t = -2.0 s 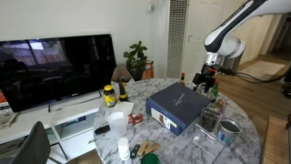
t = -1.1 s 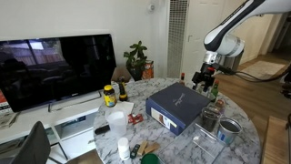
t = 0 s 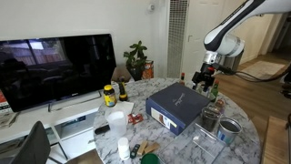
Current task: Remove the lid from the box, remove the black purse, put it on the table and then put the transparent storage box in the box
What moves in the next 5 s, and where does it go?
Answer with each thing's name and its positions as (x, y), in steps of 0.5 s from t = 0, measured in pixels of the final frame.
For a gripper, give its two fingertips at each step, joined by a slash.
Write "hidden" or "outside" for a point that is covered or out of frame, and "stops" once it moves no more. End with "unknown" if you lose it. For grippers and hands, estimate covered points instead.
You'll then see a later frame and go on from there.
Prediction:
dark blue box lid: (178, 102) (178, 102) (178, 102) (178, 102) (178, 102) (178, 102) (178, 102) (178, 102) (178, 102) (176, 100) (172, 101)
gripper: (204, 92)/(195, 90) (203, 93)/(194, 92) (205, 93)/(195, 92) (214, 94)/(206, 91) (219, 104)/(211, 101) (217, 106)/(210, 100) (211, 106)/(205, 99) (208, 105)/(202, 97) (207, 103)/(202, 95) (205, 99)/(201, 92) (202, 94)/(200, 91)

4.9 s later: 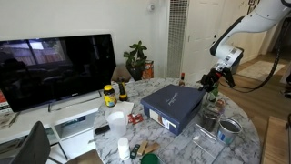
dark blue box lid: (173, 101) (170, 99) (163, 86) (155, 76) (152, 72) (152, 77) (149, 82) (147, 82) (147, 86) (147, 89) (147, 89)
gripper: (202, 95)/(200, 92) (201, 92)/(199, 89) (192, 82)/(191, 77) (180, 72)/(179, 67) (172, 67)/(170, 64) (170, 70)/(167, 68) (165, 77)/(162, 75) (162, 76)/(159, 74) (167, 75)/(160, 70) (175, 78)/(165, 75) (190, 89)/(181, 89)

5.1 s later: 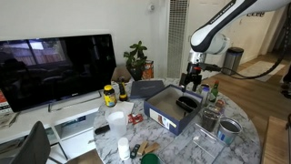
black purse: (187, 105) (187, 105) (187, 105) (187, 105) (186, 104) (185, 103) (182, 99) (174, 102) (163, 111) (153, 119) (149, 126)
gripper: (193, 91)/(184, 92) (202, 99)/(193, 102) (191, 99)/(183, 102) (185, 99)/(177, 102) (182, 104)/(178, 106) (179, 104)/(179, 105) (177, 99)/(176, 100) (168, 98)/(167, 99) (153, 114)/(153, 114) (145, 118)/(145, 118) (145, 125)/(144, 125)

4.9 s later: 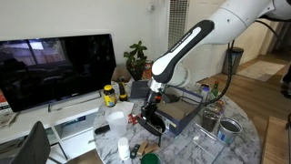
black purse: (151, 124) (145, 132) stops
transparent storage box: (194, 151) (194, 151) (194, 151) (194, 151) (194, 151) (194, 151) (194, 151) (194, 151) (200, 154) (202, 149) (186, 121)
gripper: (145, 123)/(144, 124) (144, 120)/(139, 122) (170, 105)/(162, 107) (205, 109)/(198, 113) (212, 117)/(205, 122) (213, 125)/(207, 132) (213, 134)/(208, 141) (211, 139)/(210, 141) (215, 140)/(215, 141) (218, 135)/(218, 135) (207, 105)/(207, 105)

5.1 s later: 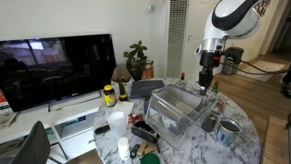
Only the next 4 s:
transparent storage box: (181, 112) (180, 103) (179, 94) (178, 87) (176, 89) (175, 96) (175, 101) (174, 103) (174, 105)
gripper: (203, 96)/(203, 96) (199, 76)/(198, 76) (198, 75)/(197, 75) (197, 76)/(196, 76) (192, 77)/(191, 77) (190, 83)/(189, 84) (190, 88)/(190, 89) (189, 83)/(185, 86) (190, 59)/(185, 62)

